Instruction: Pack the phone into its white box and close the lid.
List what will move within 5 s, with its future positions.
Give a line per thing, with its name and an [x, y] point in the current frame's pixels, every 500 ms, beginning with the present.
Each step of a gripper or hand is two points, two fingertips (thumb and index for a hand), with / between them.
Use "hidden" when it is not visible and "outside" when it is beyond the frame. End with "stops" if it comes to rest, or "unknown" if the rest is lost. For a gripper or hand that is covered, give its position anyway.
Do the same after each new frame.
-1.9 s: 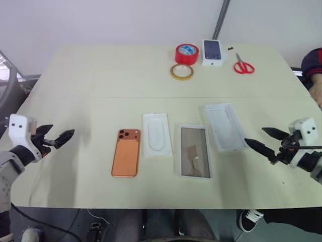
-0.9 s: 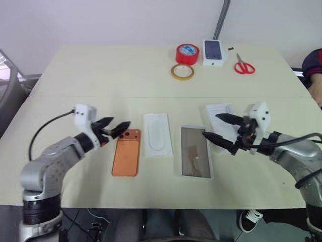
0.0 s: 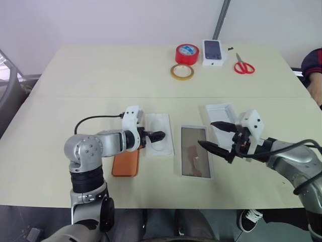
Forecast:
white moulded insert tray: [159, 135] [162, 136] [154, 127] [146, 115] [153, 114] [172, 127] [176, 133] [175, 134] stops
white box base with brown interior: [195, 152] [195, 152] [195, 152] [184, 139] [176, 135] stops
left gripper: [153, 134]/[166, 135] [155, 140]/[156, 134] [147, 131]/[146, 125] [137, 118]/[137, 113] [143, 117]/[144, 113] [164, 127]/[165, 122] [156, 119]/[160, 116] [146, 124]/[152, 126] [139, 133]/[145, 141] [133, 136]/[140, 148] [125, 133]/[133, 142]
right gripper: [210, 124]/[198, 141] [198, 146]/[192, 172] [190, 168]/[188, 180] [178, 159]/[175, 164] [174, 145]/[172, 161] [198, 134]/[193, 152] [197, 123]/[196, 127] [188, 123]/[188, 124] [179, 125]/[179, 127] [172, 126]/[173, 128] [167, 123]/[167, 125]
human hand: [318, 104]/[321, 109] [319, 104]/[321, 109] [319, 104]/[321, 109] [317, 103]/[321, 106] [319, 104]/[321, 108] [320, 105]/[321, 109] [320, 104]/[321, 109] [318, 103]/[320, 107] [316, 101]/[318, 105] stops

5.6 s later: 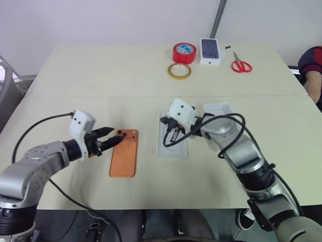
orange phone: [126, 153] [126, 153] [126, 153] [130, 150] [129, 148] [128, 149] [134, 143] [154, 122] [168, 125] [172, 131] [177, 135]
left gripper: [115, 129]/[125, 135] [106, 150]/[121, 156] [114, 158]/[127, 158] [121, 155]/[132, 152] [128, 149]/[138, 144] [125, 145]/[133, 140] [129, 142]/[135, 137] [146, 123]/[151, 118] [155, 123]/[161, 118] [153, 122]/[159, 119] [150, 125]/[156, 123]
right gripper: [160, 119]/[160, 120] [143, 145]/[143, 147] [138, 149]/[138, 152] [140, 146]/[140, 149] [139, 146]/[139, 148] [138, 146]/[138, 148] [148, 142]/[148, 144] [181, 129]/[181, 131] [200, 129]/[200, 130] [206, 128]/[206, 129] [207, 131]/[207, 133]

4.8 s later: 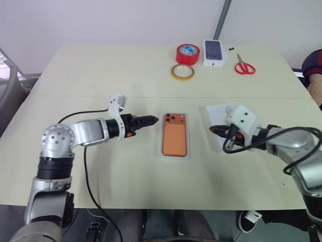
orange phone: [175, 135] [184, 138] [196, 142] [208, 147] stops
white box base with brown interior: [175, 135] [185, 139] [197, 143] [209, 147] stops
white box lid with orange phone picture: [227, 128] [229, 128] [232, 129] [235, 129] [234, 128] [232, 128] [234, 127] [202, 124] [173, 128] [187, 142] [196, 147]
left gripper: [152, 122]/[158, 119] [159, 131]/[165, 129] [175, 140]/[179, 139] [191, 149]/[193, 148] [181, 140]/[183, 139] [171, 139]/[172, 138] [169, 144]/[170, 143] [163, 135]/[165, 134] [164, 127]/[166, 126] [182, 131]/[184, 130] [180, 137]/[182, 136]
right gripper: [209, 128]/[209, 129] [210, 135]/[210, 136] [215, 141]/[216, 143] [220, 147]/[221, 149] [226, 140]/[226, 141] [223, 128]/[223, 136] [221, 128]/[221, 134] [192, 125]/[194, 128] [170, 120]/[174, 125] [198, 121]/[204, 126] [221, 129]/[225, 133]

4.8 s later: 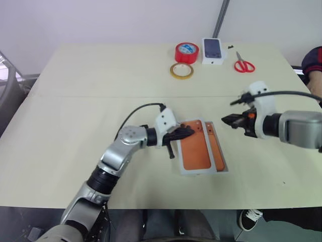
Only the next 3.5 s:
white box lid with orange phone picture: [196, 147] [198, 147] [205, 146] [211, 145] [212, 146] stops
left gripper: [193, 133]/[195, 132] [170, 143]/[172, 142] [186, 151]/[188, 150] [192, 146]/[193, 145] [192, 143]/[193, 142] [191, 132]/[192, 131] [192, 139]/[194, 138] [115, 115]/[117, 114]
right gripper: [221, 119]/[231, 125] [220, 139]/[219, 141] [220, 142]/[220, 144] [226, 143]/[226, 145] [227, 147]/[227, 149] [229, 151]/[229, 153] [217, 160]/[217, 161] [236, 123]/[236, 124]

